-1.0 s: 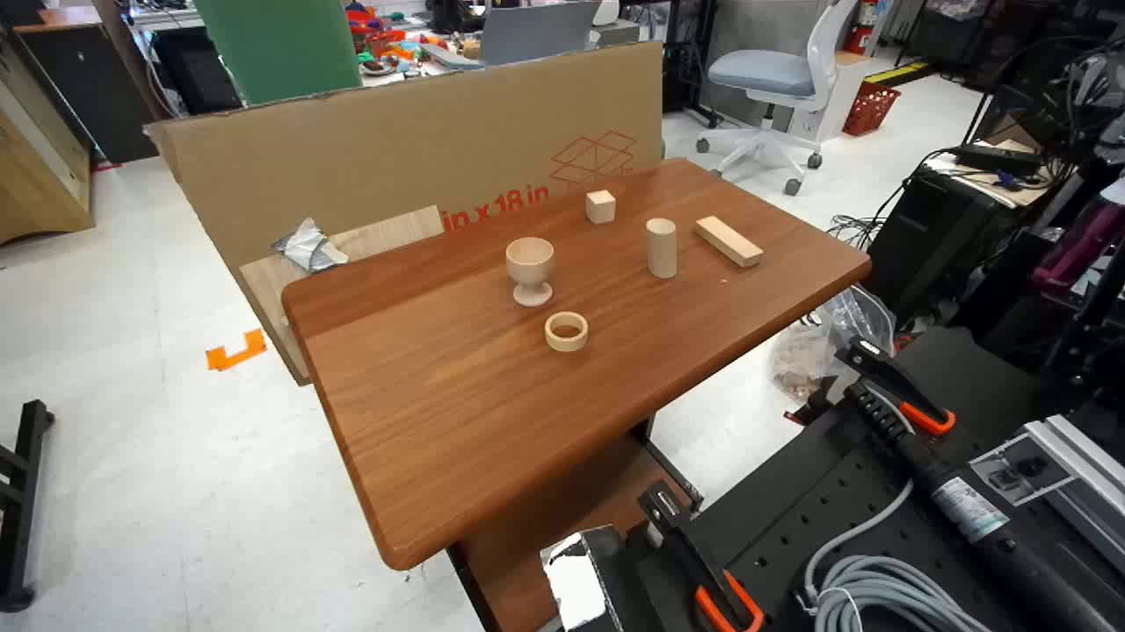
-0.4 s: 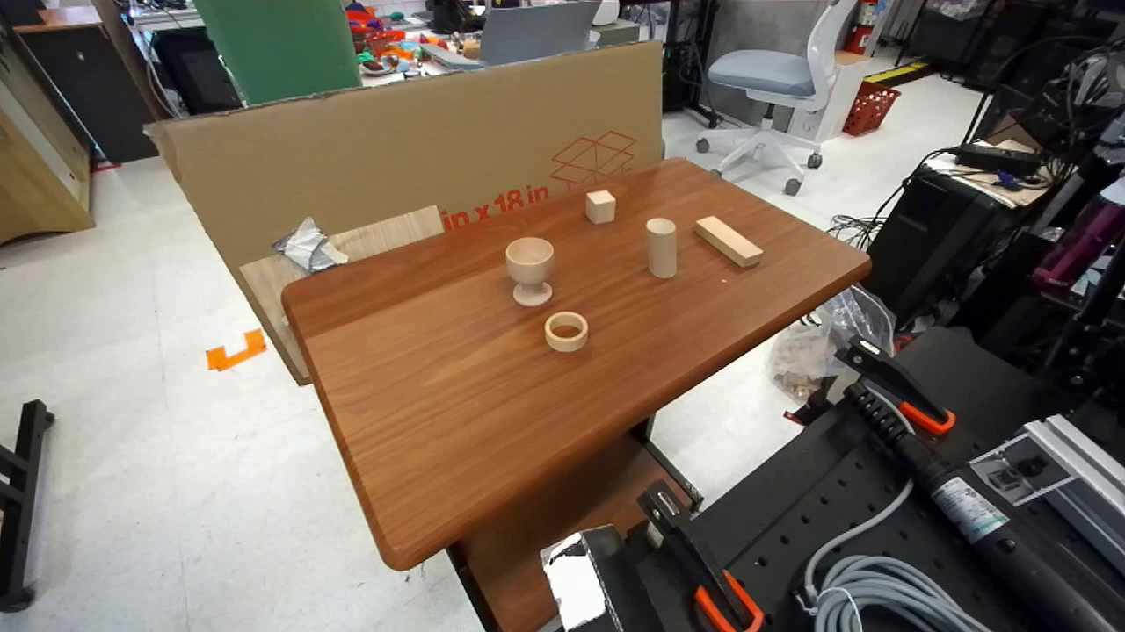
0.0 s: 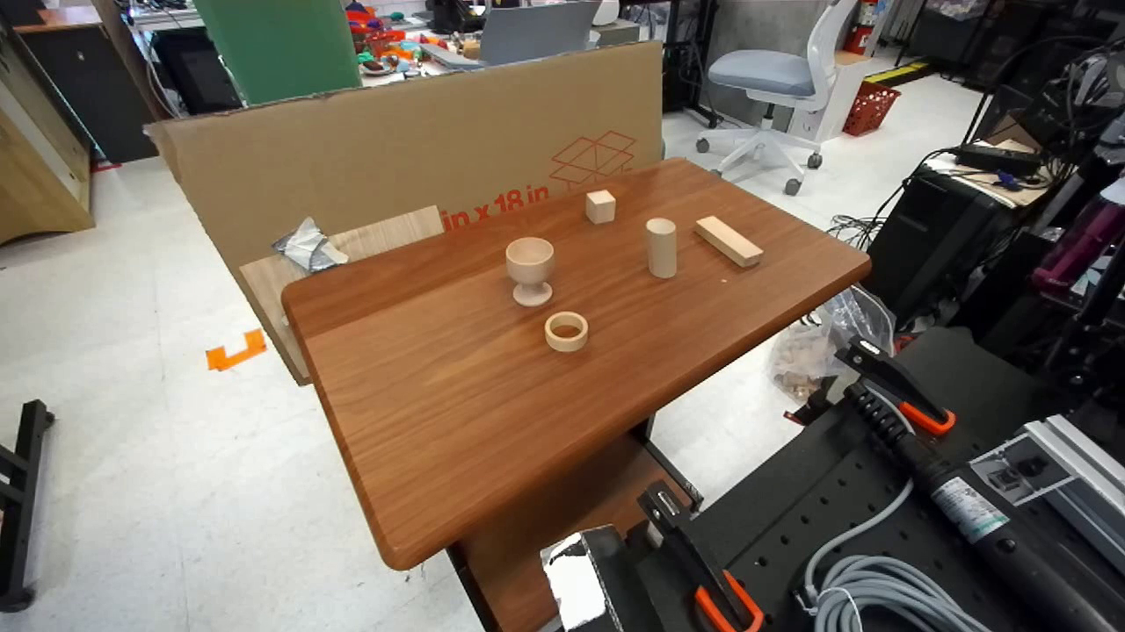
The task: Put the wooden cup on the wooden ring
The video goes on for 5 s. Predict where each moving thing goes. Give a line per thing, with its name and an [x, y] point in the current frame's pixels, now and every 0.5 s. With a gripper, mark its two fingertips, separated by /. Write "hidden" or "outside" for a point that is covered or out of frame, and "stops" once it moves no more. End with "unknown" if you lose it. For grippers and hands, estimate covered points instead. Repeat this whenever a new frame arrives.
wooden cup: [531, 270] [531, 270] [531, 270] [531, 270] [531, 270] [531, 270] [531, 270] [534, 266] [531, 264] [525, 263] [555, 283]
gripper: outside outside [710, 69]/[609, 87] [626, 163]/[539, 189] [601, 208]/[525, 242] [588, 227]/[516, 265] [584, 238]/[514, 280] [567, 264]/[531, 288] [562, 262]/[528, 288] [556, 256]/[520, 286] [590, 280]/[555, 313]

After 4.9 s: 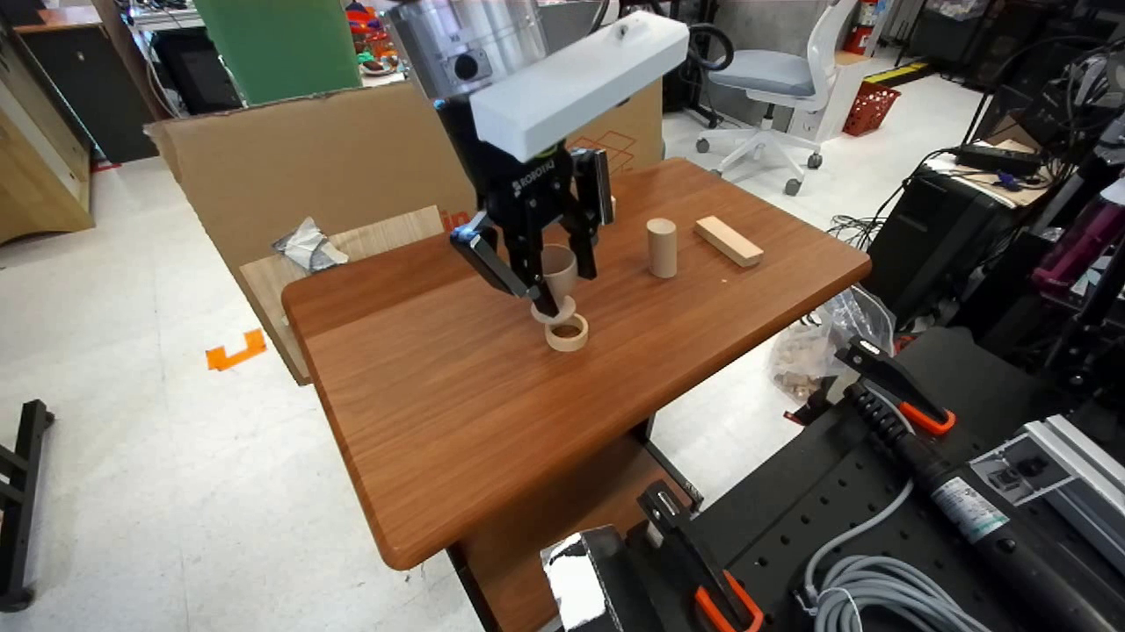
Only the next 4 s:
wooden cup: [554, 283] [562, 289] [570, 295] [577, 299] [577, 290] [573, 290] [568, 296] stops
gripper: [587, 277]/[551, 309] [602, 290]/[568, 323] [607, 289]/[573, 322] [610, 292]/[577, 326] [610, 285]/[579, 319] [602, 280]/[572, 314] [600, 289]/[570, 324] [606, 276]/[558, 331] [597, 241]/[536, 303]

